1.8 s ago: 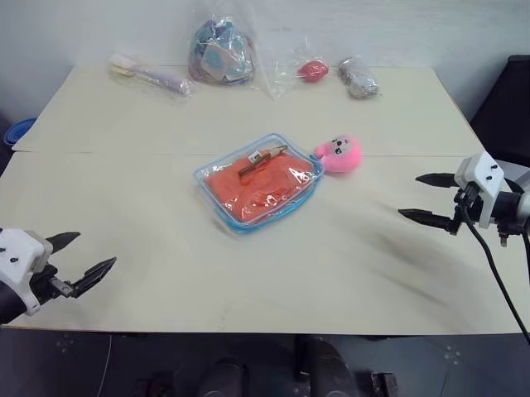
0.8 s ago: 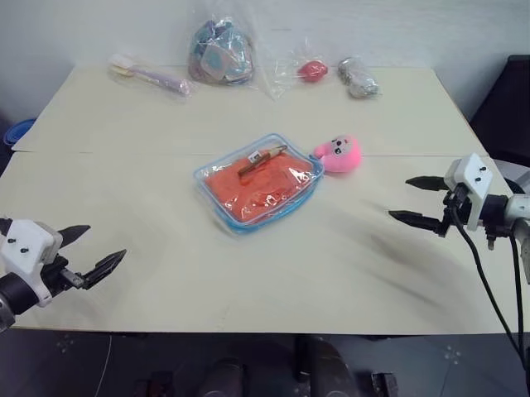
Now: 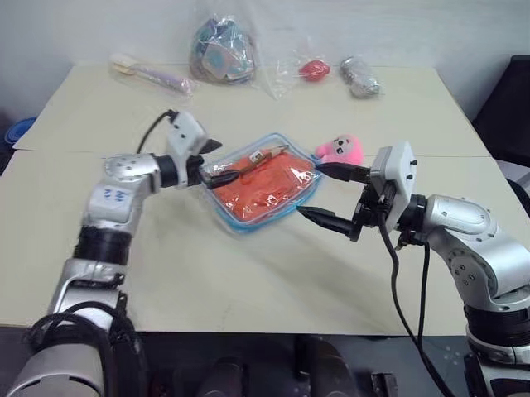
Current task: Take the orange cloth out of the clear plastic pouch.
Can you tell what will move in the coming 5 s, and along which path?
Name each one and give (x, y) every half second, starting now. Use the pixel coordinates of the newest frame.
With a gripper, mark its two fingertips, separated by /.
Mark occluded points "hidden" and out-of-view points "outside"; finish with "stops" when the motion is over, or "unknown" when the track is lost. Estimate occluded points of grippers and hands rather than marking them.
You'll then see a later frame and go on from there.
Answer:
brown strap keychain: (263, 161) (261, 160) (224, 150) (112, 193) (55, 231) stops
clear pouch with blue trim: (259, 183) (259, 183) (259, 183) (259, 183) (259, 183) (259, 183) (259, 183) (259, 183) (248, 199) (247, 214) (246, 218)
orange cloth: (259, 184) (259, 184) (259, 184) (259, 184) (259, 184) (259, 184) (259, 184) (259, 184) (249, 202) (249, 214) (249, 216)
pink plush charm: (340, 155) (340, 155) (340, 155) (340, 155) (340, 155) (340, 155) (340, 155) (340, 155) (332, 170) (342, 209) (346, 224)
left gripper: (223, 145)/(240, 174) (240, 161)/(247, 173) (207, 155)/(209, 159) (101, 201)/(103, 205) (39, 240)/(63, 241) (161, 212)/(184, 238) (250, 196)/(262, 237) (251, 217)/(258, 229) (227, 232)/(227, 237) (213, 241)/(212, 245) (211, 234)/(207, 251)
right gripper: (315, 167)/(296, 208) (322, 167)/(300, 206) (318, 169)/(299, 209) (300, 171)/(289, 214) (293, 174)/(286, 217) (320, 187)/(311, 228) (341, 196)/(328, 237) (345, 194)/(330, 234) (338, 203)/(331, 248) (341, 216)/(337, 262) (344, 214)/(340, 260)

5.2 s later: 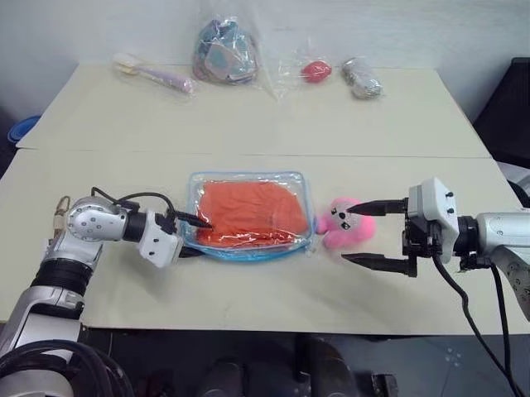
pink plush charm: (346, 223) (342, 222) (340, 225) (337, 265) (307, 283) (295, 287) (295, 294) (296, 294) (292, 294) (288, 294) (275, 291)
left gripper: (213, 227)/(207, 253) (194, 221)/(199, 265) (206, 210)/(215, 261) (217, 202)/(228, 253) (223, 203)/(234, 252) (235, 213)/(242, 263) (281, 228)/(291, 270) (291, 271)/(296, 318) (286, 279)/(287, 308) (281, 287)/(279, 294) (265, 284)/(263, 291)
right gripper: (346, 210)/(340, 256) (343, 205)/(336, 246) (347, 218)/(344, 237) (346, 261)/(345, 272) (312, 273)/(311, 292) (293, 271)/(293, 317) (313, 268)/(316, 321) (343, 211)/(340, 258) (332, 212)/(331, 258) (321, 210)/(320, 256) (309, 224)/(310, 254)

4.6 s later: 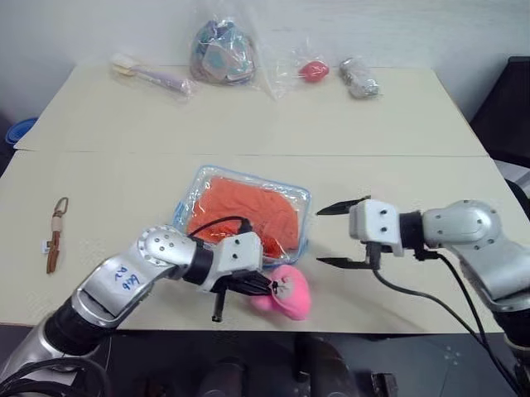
clear pouch with blue trim: (243, 218) (245, 218) (246, 218) (274, 214) (283, 214) (286, 214) (287, 214) (289, 214) (293, 211) (298, 207) (301, 203)
orange cloth: (243, 217) (245, 217) (248, 217) (272, 213) (281, 213) (284, 213) (286, 213) (287, 213) (291, 210) (296, 207) (299, 205)
pink plush charm: (283, 293) (273, 291) (262, 289) (198, 262) (182, 254) (197, 258) (203, 261) (204, 261) (211, 257) (221, 251) (226, 248)
left gripper: (275, 285)/(273, 292) (263, 284)/(261, 291) (250, 283)/(248, 290) (185, 261)/(183, 268) (166, 249)/(171, 264) (180, 217)/(188, 251) (218, 212)/(221, 251) (246, 218)/(247, 256) (255, 216)/(257, 241) (265, 215)/(267, 220) (272, 213)/(273, 218)
right gripper: (316, 213)/(316, 259) (308, 227)/(309, 253) (300, 240)/(303, 248) (332, 227)/(333, 231) (340, 218)/(342, 240) (342, 208)/(339, 249) (335, 211)/(329, 258) (327, 218)/(321, 267) (324, 222)/(318, 268) (321, 225)/(313, 266) (304, 232)/(300, 241)

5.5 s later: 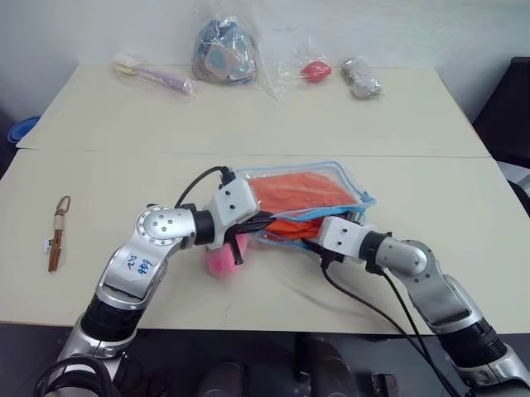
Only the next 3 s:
clear pouch with blue trim: (302, 204) (301, 202) (303, 201) (306, 200) (303, 197) (298, 192) (294, 187)
orange cloth: (300, 205) (298, 203) (301, 201) (307, 201) (342, 205) (383, 205) (425, 205)
pink plush charm: (226, 248) (226, 246) (227, 242) (229, 237) (230, 239) stops
left gripper: (274, 214)/(276, 219) (276, 211)/(277, 216) (281, 199)/(283, 204) (287, 186)/(289, 191) (269, 187)/(272, 200) (244, 185)/(249, 208) (219, 182)/(226, 215)
right gripper: (319, 217)/(296, 237) (307, 192)/(291, 227) (303, 202)/(295, 222) (304, 217)/(301, 221) (345, 218)/(342, 222) (394, 215)/(391, 219) (443, 213)/(441, 217)

